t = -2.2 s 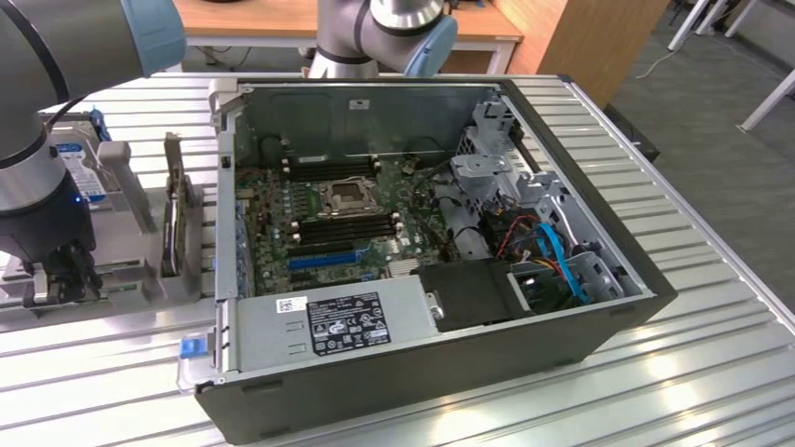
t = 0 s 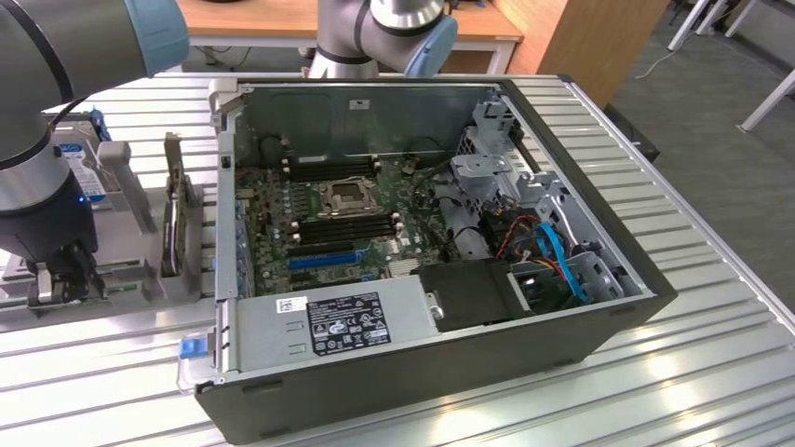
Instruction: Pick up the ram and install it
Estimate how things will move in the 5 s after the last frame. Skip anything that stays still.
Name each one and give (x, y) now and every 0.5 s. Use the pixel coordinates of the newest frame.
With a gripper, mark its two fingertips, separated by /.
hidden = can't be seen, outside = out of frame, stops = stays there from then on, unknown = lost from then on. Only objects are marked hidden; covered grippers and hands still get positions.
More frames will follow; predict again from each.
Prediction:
green RAM stick: (71, 299) (71, 299) (71, 299) (71, 299) (71, 299) (69, 297) (67, 295) (65, 292) (61, 286) (58, 280) (53, 274)
black robot gripper: (99, 297)/(101, 286) (99, 296)/(100, 287) (99, 295)/(100, 288) (98, 295)/(100, 289) (98, 293)/(99, 289) (97, 291)/(98, 288) (96, 289)/(97, 285) (93, 286)/(94, 282) (90, 281)/(91, 277) (86, 275)/(88, 272) (81, 269)/(83, 265)

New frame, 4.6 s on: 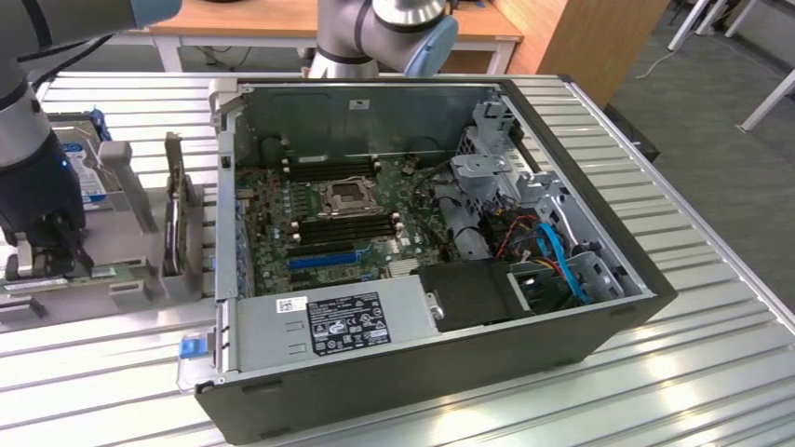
green RAM stick: (57, 279) (52, 273) (48, 266) (42, 258) (37, 249) (31, 241) (26, 232) (20, 224) (15, 216) (11, 209) (8, 202)
black robot gripper: (86, 274)/(87, 271) (80, 267)/(82, 264) (75, 260)/(76, 256) (68, 252)/(70, 248) (62, 244)/(63, 240) (55, 236)/(56, 232) (48, 228)/(49, 225) (41, 220)/(42, 217) (35, 212)/(36, 208) (29, 205)/(31, 201) (25, 199)/(26, 195)

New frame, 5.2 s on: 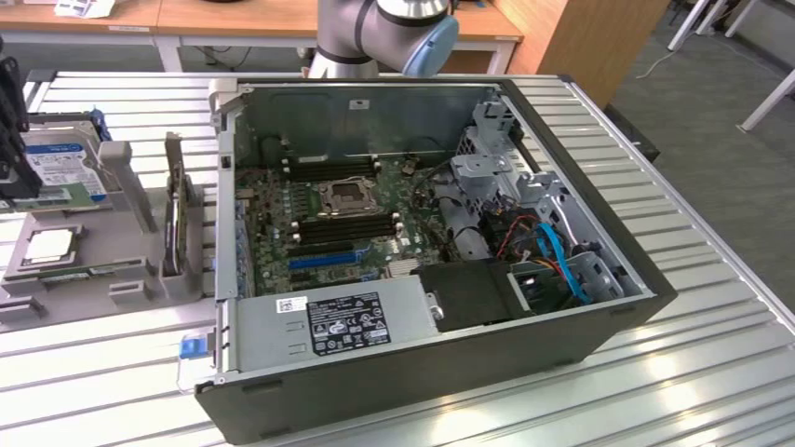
green RAM stick: (6, 200) (3, 195) (1, 190) (0, 185) (0, 184) (0, 184) (1, 183) (5, 182) (17, 182) (30, 182) (42, 181)
black robot gripper: (24, 196)/(25, 192) (20, 190)/(21, 186) (17, 185)/(18, 181) (14, 180)/(15, 176) (14, 179)/(15, 176) (14, 179)/(15, 175) (18, 178)/(19, 174) (25, 177)/(26, 174) (39, 177)/(40, 173) (52, 176)/(54, 172) (66, 175)/(67, 171)

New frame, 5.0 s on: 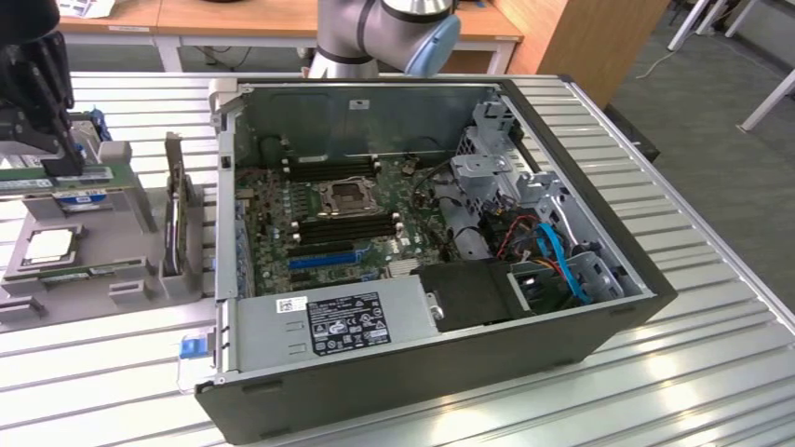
green RAM stick: (42, 181) (55, 180) (69, 178) (83, 178) (99, 177) (114, 176) (129, 175) (145, 174) (161, 173) (178, 171) (195, 170)
black robot gripper: (66, 175)/(67, 171) (80, 175)/(82, 171) (97, 173)/(98, 170) (113, 173)/(114, 169) (129, 172)/(131, 168) (145, 171)/(146, 167) (160, 170)/(162, 167) (176, 169)/(177, 165) (193, 168)/(194, 164) (210, 166)/(211, 163) (227, 165)/(228, 162)

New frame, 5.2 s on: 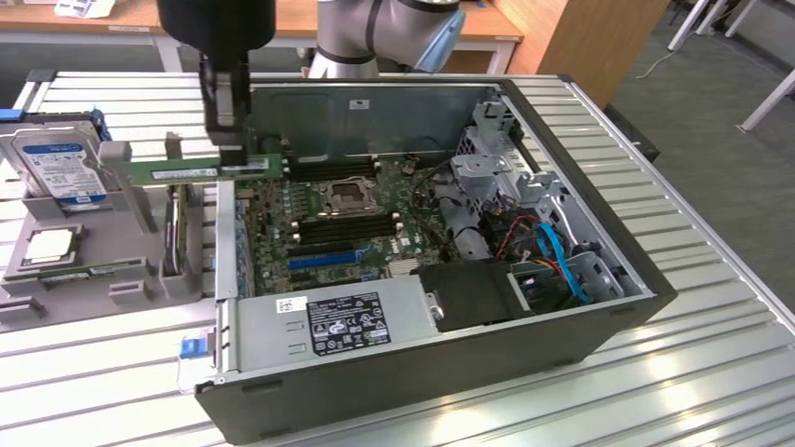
green RAM stick: (202, 170) (220, 169) (238, 168) (254, 167) (271, 165) (284, 164) (297, 163) (311, 163) (318, 160) (325, 158) (332, 156)
black robot gripper: (234, 165)/(235, 161) (251, 164)/(252, 161) (268, 163)/(268, 160) (284, 162)/(284, 158) (299, 161)/(299, 158) (314, 161)/(314, 157) (328, 160)/(327, 156) (342, 159)/(340, 155) (348, 157)/(347, 153) (355, 154)/(354, 151) (362, 152)/(361, 148)

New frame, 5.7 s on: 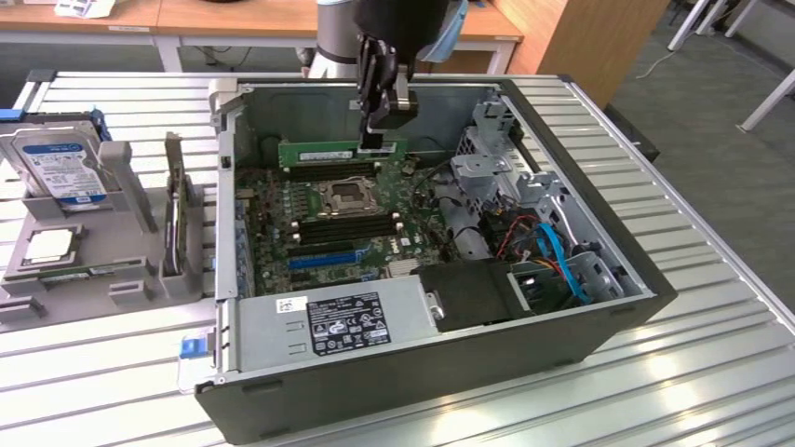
green RAM stick: (342, 153) (340, 148) (338, 142) (338, 138) (338, 135) (341, 134) (345, 135) (349, 135) (354, 135) (354, 139) (354, 145)
black robot gripper: (371, 149)/(370, 145) (369, 143)/(368, 139) (368, 137)/(366, 134) (366, 133)/(365, 129) (364, 131)/(363, 127) (368, 131)/(366, 127) (372, 131)/(371, 127) (376, 131)/(375, 127) (381, 131)/(380, 128) (382, 135)/(381, 132) (382, 142)/(380, 138)

